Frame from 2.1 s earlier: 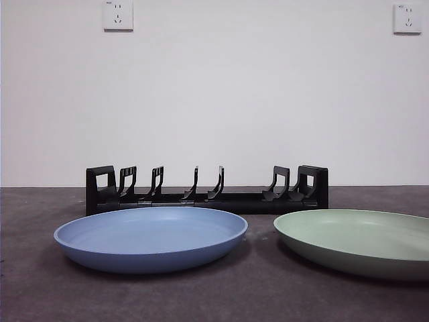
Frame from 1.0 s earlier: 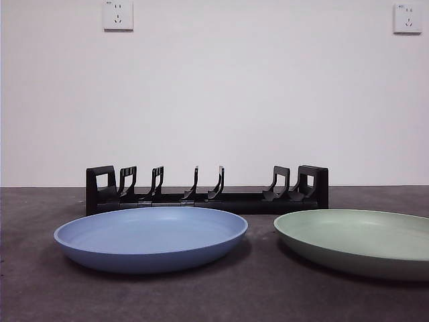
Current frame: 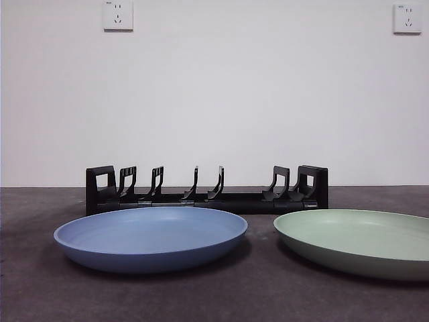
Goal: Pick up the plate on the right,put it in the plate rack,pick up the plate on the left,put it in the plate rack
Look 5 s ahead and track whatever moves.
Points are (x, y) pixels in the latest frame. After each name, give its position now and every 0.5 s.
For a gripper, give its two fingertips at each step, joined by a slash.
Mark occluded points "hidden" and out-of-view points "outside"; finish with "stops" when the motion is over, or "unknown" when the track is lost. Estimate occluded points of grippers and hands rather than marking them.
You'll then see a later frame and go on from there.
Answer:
green plate: (372, 242) (372, 242) (372, 242) (372, 242) (372, 242) (372, 242) (370, 243) (365, 225) (356, 98) (329, 45) (288, 32)
right gripper: outside outside outside (420, 161)/(428, 164) (422, 188)/(428, 192) (426, 230)/(428, 235) (428, 238)/(428, 244) (428, 211)/(428, 218) (420, 87)/(425, 94) (393, 31)/(400, 38) (352, 17)/(358, 26)

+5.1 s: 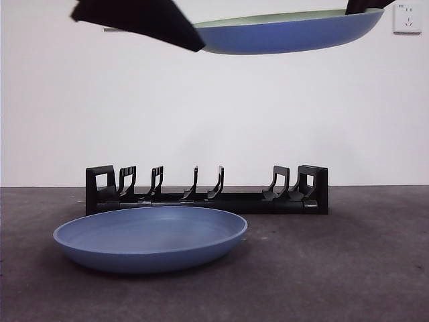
green plate: (283, 31) (279, 27) (277, 27) (275, 27) (244, 35) (216, 39) (170, 28) (157, 101) (153, 133) (148, 153) (149, 154)
left gripper: (201, 49)/(216, 0) (209, 46)/(220, 4) (221, 34)/(223, 19) (219, 35)/(222, 21) (212, 42)/(213, 29) (218, 35)/(217, 25) outside (162, 65)/(162, 61) (160, 99)/(161, 95) (156, 118)/(158, 114) (150, 87)/(164, 73)
right gripper: (347, 15)/(353, 24) (343, 12)/(349, 21) (339, 9)/(346, 18) (335, 7)/(345, 20) (313, 1)/(339, 32) outside outside outside outside outside outside

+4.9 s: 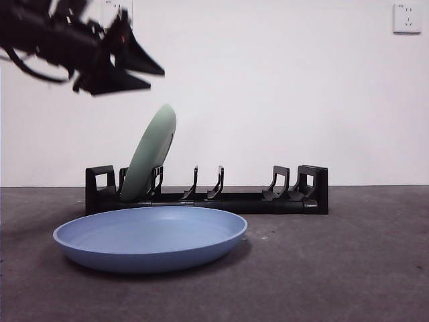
blue plate: (151, 239) (151, 239) (151, 239) (151, 239) (153, 236) (187, 184) (262, 51) (265, 26) (260, 31) (246, 40) (229, 62)
left gripper: (150, 87)/(164, 73) outside outside outside outside outside (154, 45)/(170, 7) (190, 67)/(195, 13) (212, 50)/(210, 16) (233, 34)/(231, 20) (236, 54)/(236, 48)
right gripper: outside (311, 4)/(343, 31) (240, 152)/(276, 173) (222, 212)/(250, 225) (225, 228)/(240, 233) (259, 165)/(266, 168) (328, 40)/(335, 46) (319, 15)/(336, 37) outside outside outside

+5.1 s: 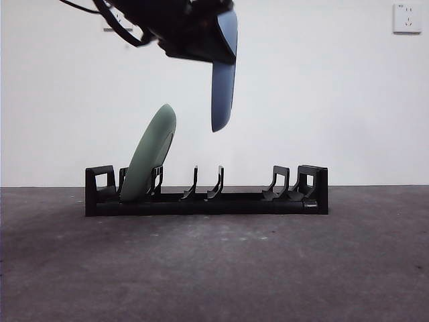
blue plate: (225, 70) (220, 107) (215, 132) (212, 150) (216, 152) stops
left gripper: (234, 64)/(235, 58) (230, 104)/(232, 99) (224, 131)/(227, 127) (219, 149)/(224, 146) (207, 137)/(227, 136) (200, 69)/(221, 63) outside outside outside outside outside

